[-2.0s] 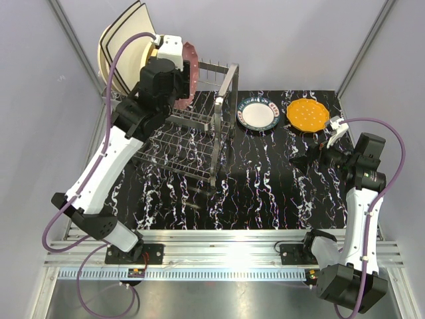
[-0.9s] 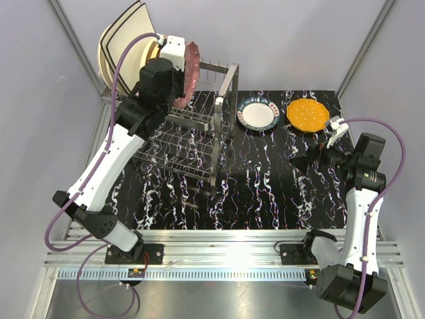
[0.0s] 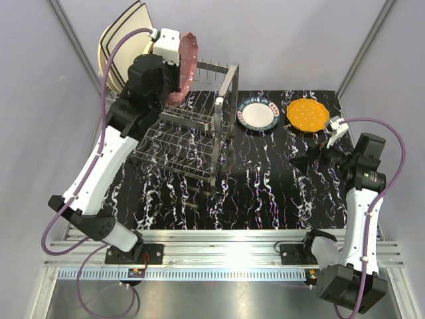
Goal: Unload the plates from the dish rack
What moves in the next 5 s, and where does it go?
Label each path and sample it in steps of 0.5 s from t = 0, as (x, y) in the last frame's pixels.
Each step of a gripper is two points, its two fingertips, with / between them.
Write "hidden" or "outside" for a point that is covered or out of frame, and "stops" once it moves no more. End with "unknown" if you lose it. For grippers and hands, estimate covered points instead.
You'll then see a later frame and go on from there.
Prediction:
pink polka-dot plate: (184, 67) (179, 61) (179, 52) (185, 72) (212, 121) (220, 150) (225, 169) (229, 173) (234, 171) (247, 163) (266, 151)
robot's left gripper: (169, 66)/(176, 67) (164, 60)/(171, 61) (163, 53)/(170, 54) (162, 70)/(167, 70) (198, 115)/(201, 115) (206, 147)/(208, 148) (213, 164)/(215, 165) (218, 167)/(219, 167) (223, 164)/(225, 164) (224, 161)/(227, 162) (202, 151)/(212, 162)
robot's right gripper: (291, 159)/(308, 149) (291, 159)/(308, 149) (291, 159)/(308, 149) (290, 160)/(307, 149) (288, 162)/(302, 148) (277, 168)/(279, 155) (261, 174)/(261, 163) (248, 170)/(251, 165) (245, 169)/(246, 167) (249, 167)/(249, 166) (274, 158)/(275, 158)

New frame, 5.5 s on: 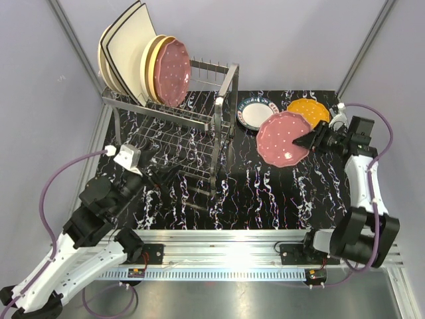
pink polka-dot plate: (285, 139) (302, 116) (307, 109) (310, 108) (311, 107) (311, 107) (311, 107) (309, 109) (308, 111) stops
robot's left gripper: (158, 151)/(180, 164) (150, 161)/(173, 171) (145, 161)/(169, 170) stops
robot's right gripper: (294, 141)/(297, 143) (309, 119)/(312, 122) (314, 113)/(316, 116) (316, 113)/(319, 116) (316, 112)/(319, 116) (316, 112)/(318, 116) (315, 112)/(317, 115) (313, 109)/(318, 118) (310, 111)/(319, 123) (309, 115)/(320, 127) (310, 116)/(323, 127)

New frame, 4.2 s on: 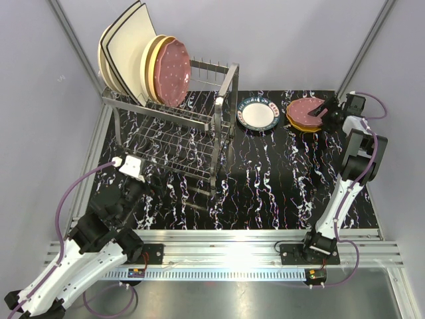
robot's left gripper: (144, 161)/(169, 170) (144, 161)/(168, 170) (143, 161)/(168, 170) (143, 161)/(167, 170) (142, 161)/(167, 170) (142, 161)/(167, 170) (142, 161)/(167, 169) (141, 159)/(165, 166) (135, 148)/(161, 152) (134, 133)/(161, 134) (141, 102)/(170, 101)
robot's right gripper: (309, 114)/(319, 126) (309, 116)/(321, 127) (310, 117)/(323, 127) (313, 117)/(327, 127) (315, 118)/(331, 126) (308, 123)/(325, 127) (295, 135)/(310, 133) (291, 147)/(306, 142) (290, 152)/(305, 145) stops

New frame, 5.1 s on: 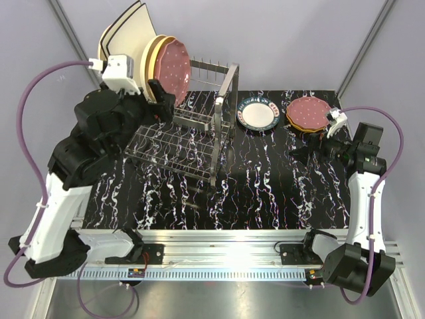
pink polka-dot plate: (172, 73) (172, 73) (172, 73) (172, 73) (173, 73) (174, 73) (175, 73) (176, 73) (177, 72) (174, 67) (170, 57)
robot's left gripper: (145, 96)/(174, 95) (156, 80)/(183, 78) (157, 79)/(183, 77) (158, 79)/(184, 78) (155, 78)/(180, 79) (155, 75)/(175, 76) (159, 73)/(171, 74) (163, 72)/(169, 73) (164, 70)/(170, 71) (157, 59)/(163, 60) (157, 55)/(164, 55)

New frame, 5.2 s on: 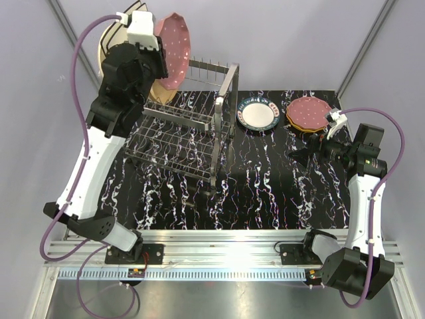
pink polka-dot plate: (171, 51) (182, 51) (198, 90) (210, 139) (223, 170) (233, 177) (242, 180) (251, 173) (274, 154) (291, 136) (307, 119)
robot's left gripper: (157, 49)/(164, 50) (165, 50)/(171, 50) (178, 85)/(182, 85) (195, 129)/(198, 130) (211, 157)/(213, 158) (224, 164)/(226, 165) (233, 167)/(235, 168) (231, 159)/(239, 166) (188, 138)/(206, 158) (160, 158)/(183, 172) (152, 161)/(175, 173)
robot's right gripper: (290, 153)/(305, 145) (290, 154)/(305, 145) (290, 154)/(305, 145) (286, 160)/(296, 148) (271, 172)/(272, 158) (258, 181)/(257, 169) (253, 177)/(253, 174) (263, 171)/(263, 169) (287, 156)/(288, 156) (303, 139)/(305, 141) (315, 123)/(318, 126)

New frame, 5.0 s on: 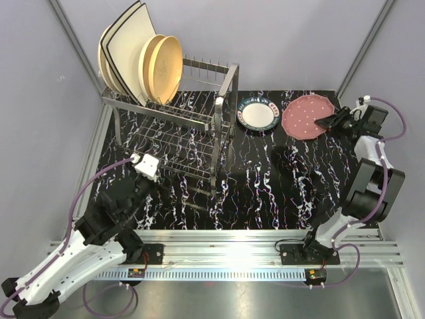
pink polka-dot plate: (308, 117) (316, 108) (313, 109) stops
robot's left gripper: (152, 161)/(175, 173) (150, 160)/(174, 171) (150, 160)/(174, 171) (151, 160)/(175, 171) (151, 160)/(175, 171) (151, 159)/(174, 170) (150, 159)/(174, 170) (149, 159)/(173, 170) (147, 159)/(172, 169) (146, 159)/(171, 169) (134, 148)/(161, 152)
robot's right gripper: (316, 122)/(319, 125) (326, 112)/(328, 116) (320, 114)/(321, 117) (318, 114)/(319, 117) (316, 110)/(320, 118) (315, 109)/(324, 123) (318, 110)/(329, 122) (320, 110)/(333, 122) (321, 113)/(335, 125) (314, 124)/(329, 133) (285, 142)/(301, 139)

